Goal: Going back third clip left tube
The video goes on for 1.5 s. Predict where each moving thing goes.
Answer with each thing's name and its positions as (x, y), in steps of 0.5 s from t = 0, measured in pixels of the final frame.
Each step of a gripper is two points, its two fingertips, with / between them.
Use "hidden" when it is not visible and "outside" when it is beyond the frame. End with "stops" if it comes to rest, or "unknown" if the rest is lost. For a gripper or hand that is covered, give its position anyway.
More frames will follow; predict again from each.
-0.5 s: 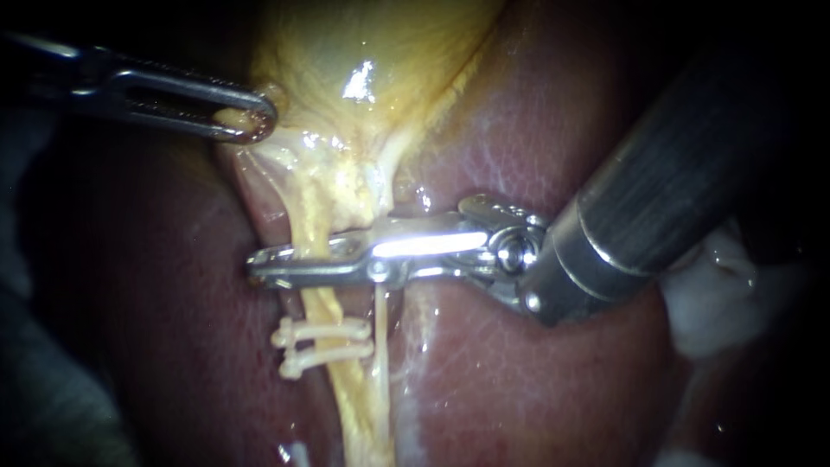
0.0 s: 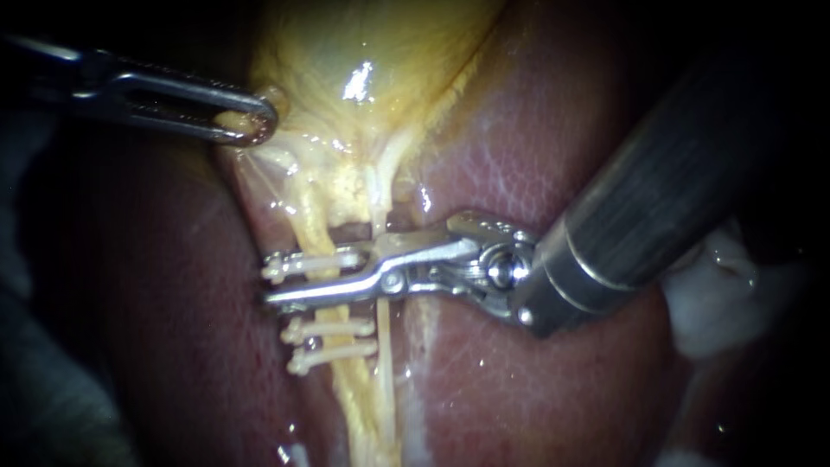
right gripper: (266, 259)/(267, 301) (329, 274)/(300, 328) (397, 262)/(391, 336) (461, 243)/(467, 330)

